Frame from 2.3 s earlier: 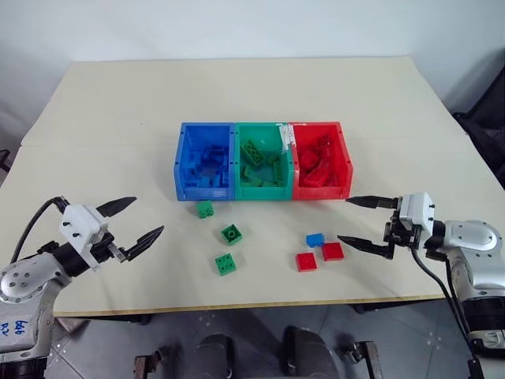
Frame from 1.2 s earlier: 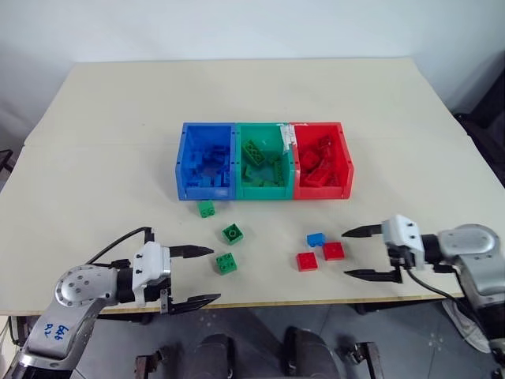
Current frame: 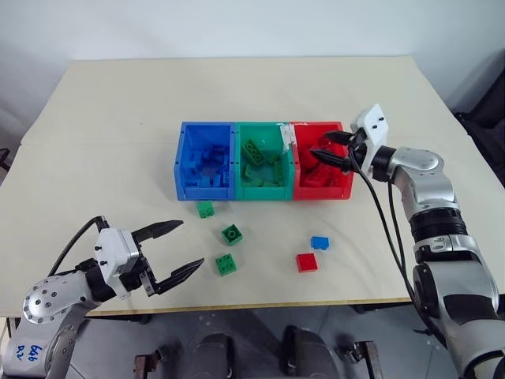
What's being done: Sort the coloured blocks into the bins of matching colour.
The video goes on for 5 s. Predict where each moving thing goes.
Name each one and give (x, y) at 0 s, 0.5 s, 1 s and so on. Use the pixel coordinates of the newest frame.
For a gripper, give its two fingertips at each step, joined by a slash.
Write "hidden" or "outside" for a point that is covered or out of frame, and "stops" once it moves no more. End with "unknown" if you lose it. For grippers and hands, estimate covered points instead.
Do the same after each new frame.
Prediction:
red square block: (324, 144) (317, 156) (313, 156) (314, 156) (307, 155) (306, 155) (306, 155) (305, 155) (302, 155) (306, 155) (306, 155)
small blue block: (320, 242) (320, 243) (318, 242) (319, 242) (305, 216) (268, 204) (230, 193) (200, 183) (198, 183) (202, 182) (202, 182)
red square block: (306, 262) (307, 263) (305, 261) (305, 261) (301, 261) (300, 261) (300, 261) (299, 261) (298, 259) (300, 259) (304, 239)
left gripper: (184, 222)/(204, 259) (202, 225)/(216, 264) (215, 224)/(227, 263) (200, 229)/(212, 268) (181, 227)/(201, 261) (187, 223)/(206, 257) (193, 220)/(210, 254) (203, 215)/(218, 250) (206, 216)/(220, 253) (202, 239)/(213, 280) (187, 249)/(199, 290)
right gripper: (324, 135)/(309, 151) (364, 175)/(349, 206) (354, 215)/(348, 249) (317, 234)/(316, 255) (305, 210)/(302, 225) (306, 200)/(301, 223) (306, 190)/(299, 221) (325, 191)/(314, 227) (341, 217)/(337, 256) (304, 241)/(307, 269) (290, 241)/(294, 265)

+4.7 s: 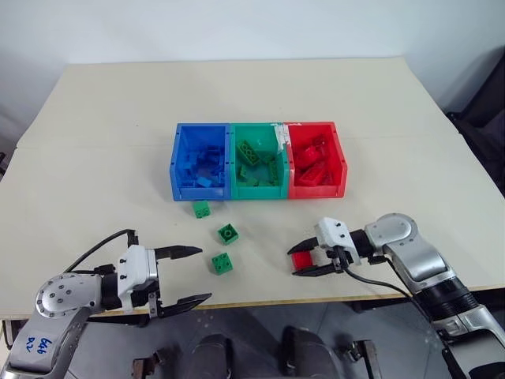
red square block: (309, 156) (305, 155) (301, 154) (294, 153) (298, 153) (307, 155) (309, 155) (307, 154) (304, 154) (308, 154) (310, 155)
small blue block: (204, 182) (201, 182) (197, 183) (191, 185) (195, 184) (204, 182) (205, 182) hidden hidden hidden (205, 182)
red square block: (301, 260) (305, 225) (309, 190) (309, 162) (314, 163) (322, 164) (324, 164) (322, 164) (319, 163) (323, 164) (325, 164)
green square block: (222, 263) (219, 264) (217, 266) (213, 267) (215, 266) (222, 263) (219, 254) (239, 208) (258, 161) (261, 161) (262, 161)
dark green square block: (228, 235) (225, 235) (222, 236) (218, 237) (221, 236) (227, 235) (228, 230) (226, 231) (223, 231) (227, 231) (228, 230)
green square block: (201, 209) (198, 210) (194, 211) (189, 212) (193, 212) (200, 209) (202, 209) (200, 210) (197, 210) (201, 210) (202, 209)
left gripper: (203, 250)/(211, 295) (176, 248)/(190, 287) (149, 245)/(169, 279) (120, 245)/(145, 273) (189, 244)/(206, 280) (215, 248)/(225, 273) (213, 249)/(222, 265) (217, 200)/(232, 223) (222, 151)/(242, 182) (192, 191)/(211, 223) (200, 212)/(217, 243)
right gripper: (287, 253)/(292, 273) (292, 233)/(296, 260) (296, 213)/(300, 247) (301, 204)/(305, 244) (316, 222)/(320, 262) (312, 231)/(316, 274) (322, 215)/(316, 253) (334, 198)/(319, 233) (346, 181)/(322, 212) (319, 201)/(310, 237) (310, 218)/(309, 257)

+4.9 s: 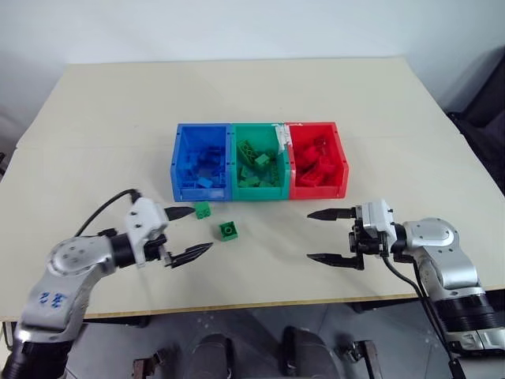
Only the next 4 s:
dark green square block: (228, 231) (228, 230) (241, 184) (255, 170) (257, 172) (258, 173) (260, 173) (261, 172) (266, 172)
green square block: (202, 209) hidden (205, 208) (201, 209) (198, 210) (199, 210) (200, 210) (205, 209) (228, 171)
left gripper: (195, 210)/(213, 243) (222, 219)/(233, 242) (236, 181)/(250, 197) (260, 148)/(276, 170) (241, 155)/(260, 182) (207, 180)/(228, 204) (186, 201)/(207, 221) (203, 205)/(218, 213) (222, 169)/(245, 178)
right gripper: (307, 216)/(307, 256) (320, 222)/(315, 262) (333, 213)/(320, 250) (356, 183)/(327, 214) (342, 187)/(318, 219) (323, 203)/(311, 240) (310, 216)/(306, 256) (315, 219)/(307, 258) (338, 213)/(321, 249)

